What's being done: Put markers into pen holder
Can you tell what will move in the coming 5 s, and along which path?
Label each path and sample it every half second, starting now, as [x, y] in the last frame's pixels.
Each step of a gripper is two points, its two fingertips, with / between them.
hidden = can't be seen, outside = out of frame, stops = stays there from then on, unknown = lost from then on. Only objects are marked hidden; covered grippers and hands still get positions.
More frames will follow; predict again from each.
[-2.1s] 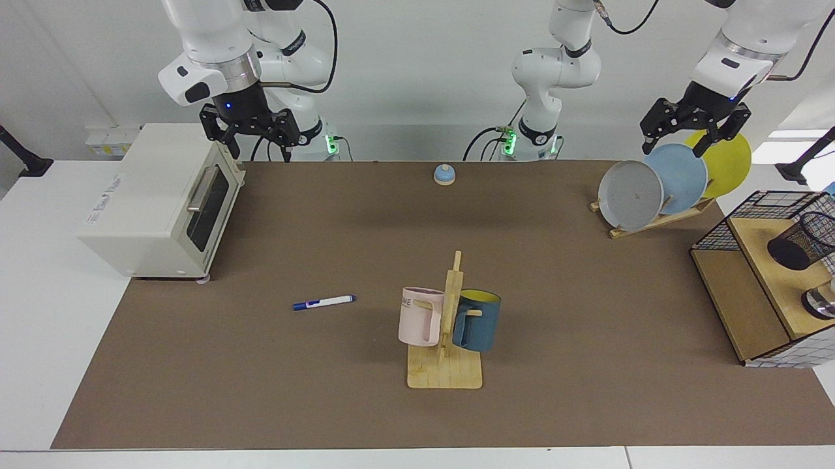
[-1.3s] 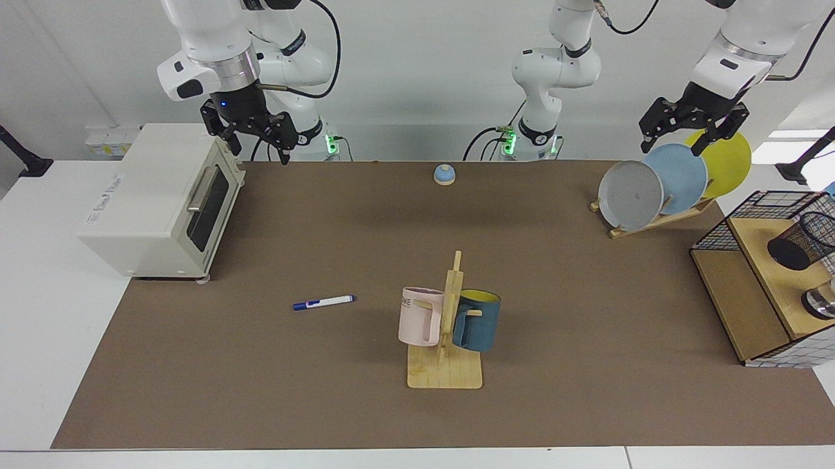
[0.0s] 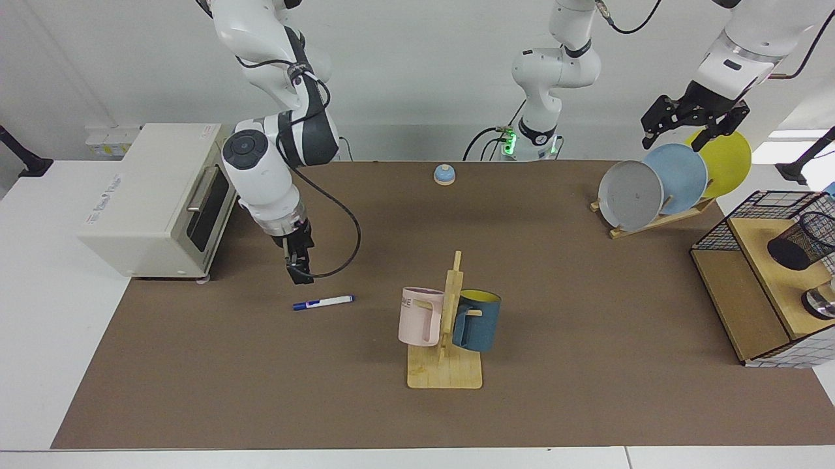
blue and white marker: [324, 302] [324, 302] [324, 302] [324, 302] [324, 302] [324, 302] [324, 302] [324, 304] [322, 289] [332, 235] [386, 179]
robot's left gripper: [649, 146]/[695, 148] [646, 145]/[691, 147] [643, 142]/[688, 145] [642, 141]/[688, 143] [641, 140]/[687, 142] [641, 139]/[687, 142] [641, 139]/[686, 142] [641, 139]/[686, 142] [641, 139]/[687, 142] [642, 139]/[688, 141] [629, 139]/[675, 143]
robot's right gripper: [310, 249]/[310, 282] [309, 273]/[310, 304] [312, 281]/[314, 312] [317, 286]/[321, 316] [316, 292]/[320, 321] [317, 296]/[321, 320] [318, 300]/[321, 319] [319, 307]/[321, 314] [320, 300]/[321, 306] [326, 235]/[327, 241] [384, 173]/[385, 178]

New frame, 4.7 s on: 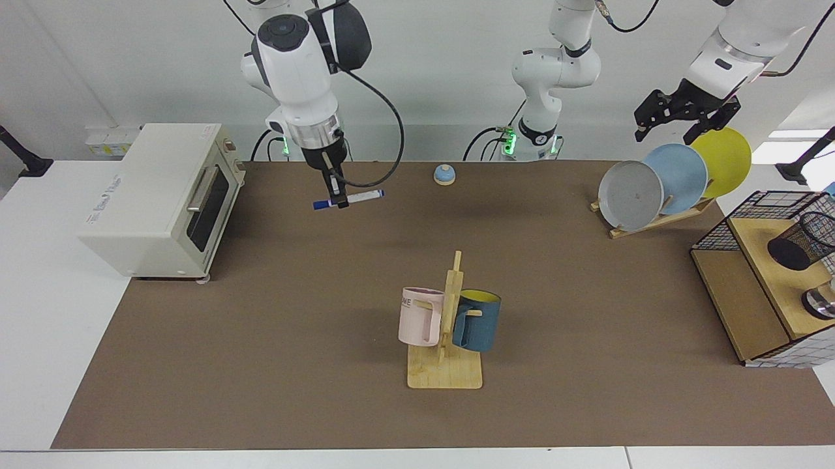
blue and white marker: [348, 199] [415, 163] [446, 153] [450, 152] [457, 150] [457, 151] [455, 152] [457, 154] [467, 160] [483, 169] [521, 182]
robot's left gripper: [640, 139]/[686, 141] [603, 137]/[650, 144] [523, 124]/[563, 147] [502, 126]/[523, 157] [473, 131]/[488, 159] [466, 135]/[477, 163] [467, 149]/[470, 156] [468, 151]/[471, 157] [476, 154]/[479, 159] [495, 160]/[498, 165] [536, 172]/[541, 177]
robot's right gripper: [345, 199]/[346, 205] [415, 162]/[417, 167] [442, 155]/[444, 159] [444, 155]/[446, 160] [452, 152]/[455, 157] [452, 153]/[454, 158] [452, 155]/[454, 160] [452, 156]/[455, 161] [426, 155]/[437, 174] [352, 151]/[382, 168] [288, 169]/[329, 174]

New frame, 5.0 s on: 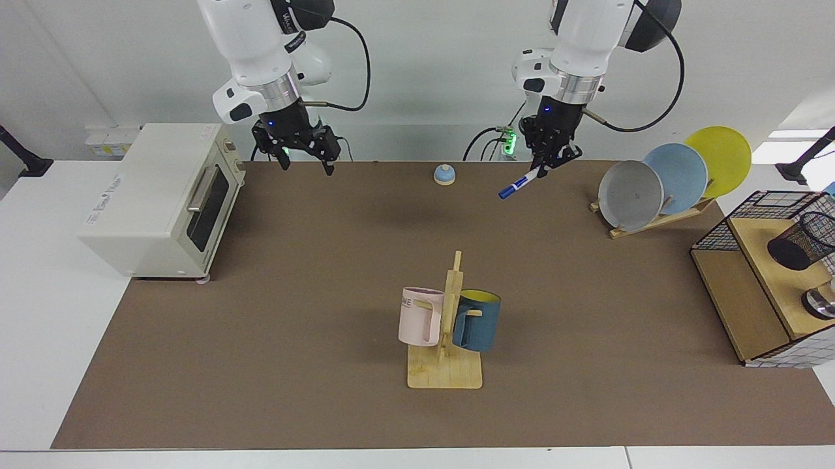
blue and white marker: [522, 182] [534, 178] [547, 176] [547, 176] [565, 172] [616, 165] [685, 157] [756, 147] [803, 139] hidden hidden
robot's left gripper: [537, 172]/[542, 177] [547, 167]/[553, 172] [557, 163]/[563, 167] [557, 162]/[564, 167] [575, 157]/[582, 161] [626, 147]/[634, 151] [705, 140]/[713, 144] [778, 128]/[786, 133] outside outside outside
robot's right gripper: [287, 170]/[328, 174] [264, 166]/[310, 165] [254, 173]/[302, 171] [251, 170]/[298, 168] [255, 164]/[300, 167] stops

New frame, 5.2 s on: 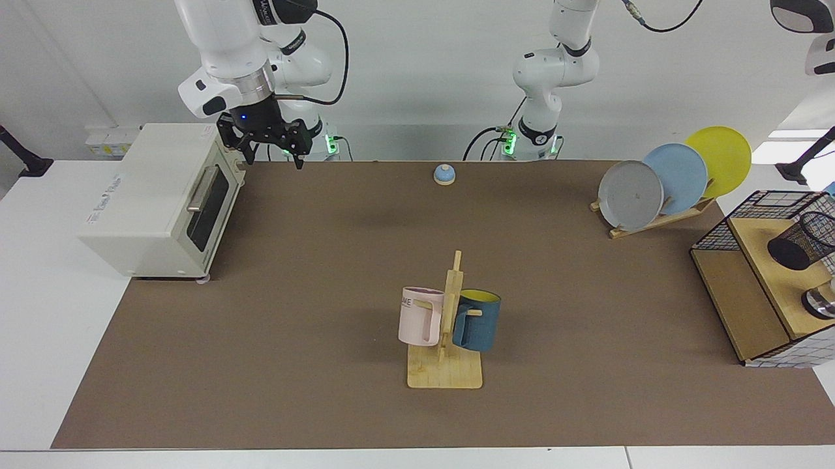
blue and white marker: hidden hidden hidden hidden hidden [834, 229] [834, 227] [832, 228] [823, 237] [814, 243] [810, 245]

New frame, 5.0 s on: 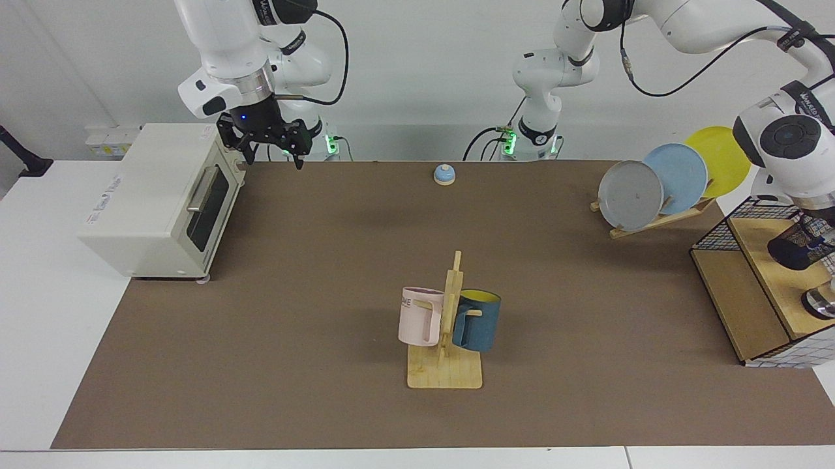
robot's left gripper: outside outside outside [834, 227]/outside [833, 224]/outside outside outside [790, 166]/[822, 183] [703, 159]/[747, 173] [616, 153]/[663, 163] [593, 151]/[639, 159]

